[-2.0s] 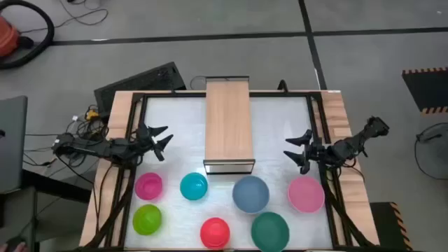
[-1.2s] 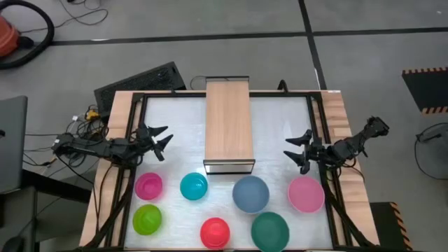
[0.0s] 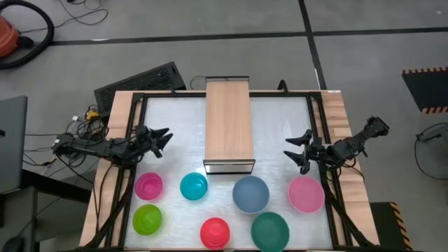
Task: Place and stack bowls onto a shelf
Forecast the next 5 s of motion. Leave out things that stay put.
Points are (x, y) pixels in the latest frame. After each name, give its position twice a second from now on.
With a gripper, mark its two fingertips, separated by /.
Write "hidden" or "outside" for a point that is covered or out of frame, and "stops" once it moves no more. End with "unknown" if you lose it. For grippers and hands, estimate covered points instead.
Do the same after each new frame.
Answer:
small magenta bowl: (148, 186) (148, 186) (148, 186) (148, 186) (148, 186) (148, 186) (148, 186) (148, 186) (148, 186) (154, 187) (160, 178)
robot's left gripper: (170, 130)/(173, 135) (173, 135)/(174, 139) (172, 138)/(168, 137) (177, 131)/(174, 133) (178, 127)/(176, 133) (173, 146)/(174, 151) (157, 163)/(158, 172) (159, 166)/(157, 176) (156, 169)/(155, 178) (158, 176)/(158, 176) (156, 169)/(156, 169)
robot's right gripper: (283, 151)/(285, 139) (283, 151)/(285, 139) (284, 150)/(285, 140) (286, 146)/(285, 141) (296, 135)/(291, 134) (307, 130)/(301, 126) (293, 139)/(293, 132) (288, 143)/(289, 136) stops

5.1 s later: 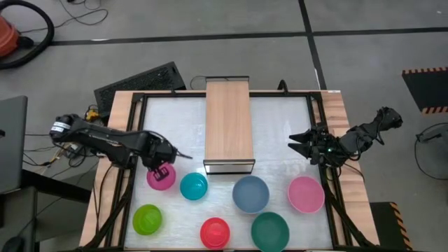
small magenta bowl: (161, 176) (180, 124) (211, 85) (234, 83) (234, 88) (237, 94) (236, 94) (236, 94) stops
robot's left gripper: (155, 166)/(155, 166) (173, 125)/(173, 125) (200, 80)/(200, 80) (225, 84)/(225, 84) (225, 86)/(225, 86) (226, 83)/(230, 85) (224, 96)/(226, 98) (223, 107)/(223, 107) (227, 96)/(227, 96) (219, 95)/(219, 95) (203, 81)/(203, 81)
robot's right gripper: (288, 144)/(289, 137) (288, 144)/(289, 137) (288, 144)/(289, 137) (288, 144)/(289, 137) (288, 144)/(289, 137) (288, 142)/(289, 135) (287, 141)/(289, 134) (286, 142)/(288, 135) (286, 142)/(289, 135) (284, 133)/(288, 127) (264, 112)/(264, 112)

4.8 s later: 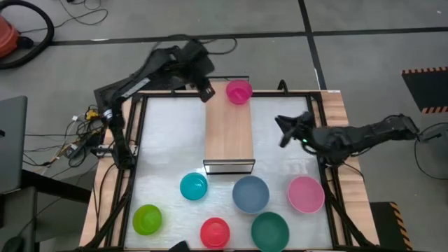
lime green bowl: (147, 220) (147, 220) (147, 220) (147, 220) (147, 220) (147, 220) (147, 220) (147, 220) (147, 220) (154, 218) (163, 213)
robot's left gripper: (210, 86)/(210, 86) (194, 77)/(194, 77) (188, 80)/(188, 80) (188, 80)/(188, 80) (185, 126)/(185, 128) (172, 166)/(170, 176) (175, 192)/(171, 202) (150, 206)/(145, 216) (153, 202)/(149, 211) (148, 203)/(148, 203) (163, 203)/(163, 203)
robot's right gripper: (275, 116)/(277, 115) (251, 111)/(251, 111) (241, 110)/(241, 110) (242, 101)/(242, 101) (260, 120)/(261, 120) (283, 170)/(284, 166) (287, 186)/(288, 180) (289, 192)/(290, 185) (285, 196)/(287, 190) (281, 190)/(284, 185) (281, 190)/(284, 185)

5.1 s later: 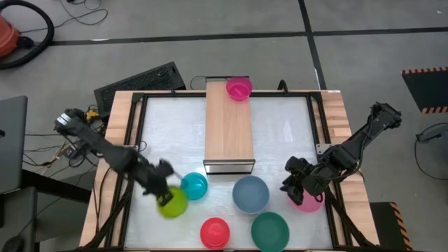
lime green bowl: (172, 202) (203, 126) (227, 79) (236, 80) (235, 79) (236, 78) (236, 80) (238, 83) stops
robot's left gripper: (170, 192)/(170, 192) (196, 114)/(196, 114) (222, 70)/(222, 70) (233, 80)/(233, 80) (228, 76)/(228, 76) (231, 76)/(231, 76) (230, 76)/(231, 76) (232, 71)/(236, 73) (237, 60)/(239, 62) (234, 74)/(234, 74) (235, 73)/(235, 73)
robot's right gripper: (281, 189)/(283, 183) (273, 175)/(276, 170) (273, 146)/(277, 143) (272, 134)/(277, 131) (271, 132)/(276, 129) stops

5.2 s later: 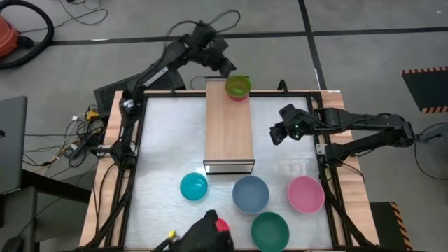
robot's left gripper: (236, 68)/(236, 68) (213, 60)/(213, 60) (196, 99)/(196, 99) (184, 153)/(184, 153) (165, 198)/(165, 198) (165, 208)/(165, 209) (165, 227)/(160, 239) (189, 245)/outside (207, 240)/(201, 250) (205, 247)/outside (208, 250)/outside
robot's right gripper: (270, 128)/(275, 125) (264, 122)/(269, 119) (254, 127)/(256, 123) (254, 142)/(256, 138) (261, 174)/(261, 169) (256, 194)/(256, 189) (251, 209)/(250, 204) (254, 215)/(252, 209) (257, 220)/(254, 213) stops

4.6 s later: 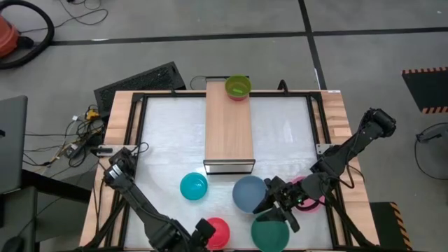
robot's left gripper: (204, 250)/outside (209, 249)/outside (210, 248)/outside (213, 248)/outside (211, 246)/(209, 249) (209, 245)/(209, 245) (206, 236)/(206, 236) (208, 233)/(208, 234) (210, 231)/(205, 242) (209, 232)/(202, 243) (208, 227)/(204, 233)

